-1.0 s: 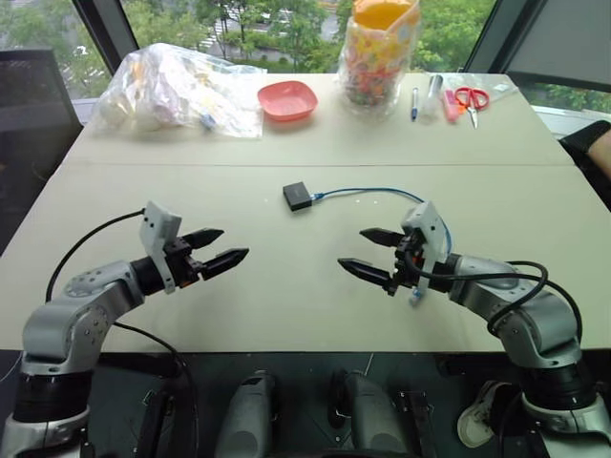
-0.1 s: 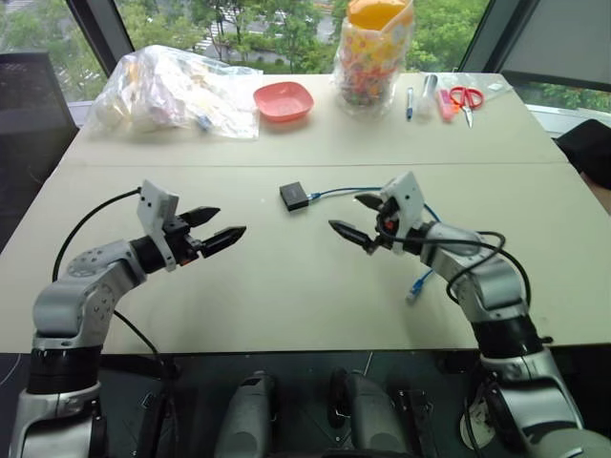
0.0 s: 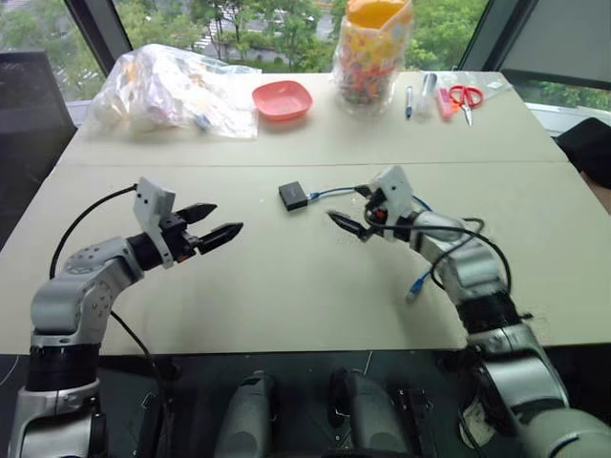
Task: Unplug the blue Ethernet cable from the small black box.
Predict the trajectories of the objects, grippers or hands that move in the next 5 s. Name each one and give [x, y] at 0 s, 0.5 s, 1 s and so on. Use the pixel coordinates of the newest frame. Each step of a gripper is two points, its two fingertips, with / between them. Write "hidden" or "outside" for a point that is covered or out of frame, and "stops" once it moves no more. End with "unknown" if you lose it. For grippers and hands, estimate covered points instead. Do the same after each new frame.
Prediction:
small black box: [293, 197] [281, 198] [276, 199] [276, 198] [279, 198] [265, 210] [253, 218] [254, 216] [257, 211] [269, 140] [283, 139]
blue Ethernet cable: [405, 219] [394, 218] [390, 219] [390, 216] [393, 217] [386, 220] [381, 219] [382, 221] [384, 222] [387, 198] [390, 198]
left gripper: [218, 205]/[243, 224] [197, 219]/[229, 234] [189, 221]/[224, 236] [200, 212]/[232, 227] [199, 222]/[232, 236] [196, 225]/[231, 238] [209, 221]/[242, 234] [188, 233]/[220, 254] [167, 226]/[205, 242] [207, 125]/[228, 136] [283, 129]/[291, 136]
right gripper: [353, 188]/[327, 212] [307, 190]/[304, 204] [295, 202]/[291, 216] [333, 174]/[314, 191] [303, 177]/[302, 190] [287, 195]/[289, 209] [294, 190]/[279, 214] [273, 212]/[266, 227] [273, 219]/[271, 224] [289, 146]/[287, 155] [303, 145]/[301, 155]

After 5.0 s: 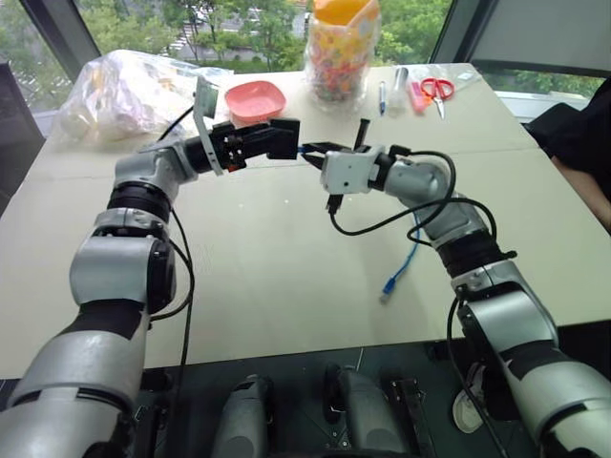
small black box: [283, 139] [284, 143] [289, 139] [294, 134] [296, 133] [296, 133] [295, 132] [295, 134] [264, 123] [312, 168] [329, 189]
blue Ethernet cable: [390, 198] [393, 198] [404, 201] [416, 203] [418, 206] [416, 209] [411, 210] [408, 211] [449, 227] [464, 253] [460, 264]
left gripper: [283, 129]/[291, 136] [287, 131]/[290, 136] [292, 125]/[293, 131] [297, 119]/[296, 126] [299, 117]/[297, 125] [299, 117]/[297, 124] [298, 115]/[296, 123] [298, 118]/[296, 126] [266, 108]/[265, 115] [317, 156]/[317, 164] [335, 177]/[339, 184]
right gripper: [303, 145]/[301, 155] [317, 142]/[309, 178] [315, 141]/[311, 165] [312, 141]/[312, 152] [311, 139]/[312, 145] [311, 138]/[313, 144] [318, 138]/[319, 143] [315, 142]/[316, 146] [377, 144]/[379, 149] [394, 182]/[392, 187] [392, 203]/[375, 203]

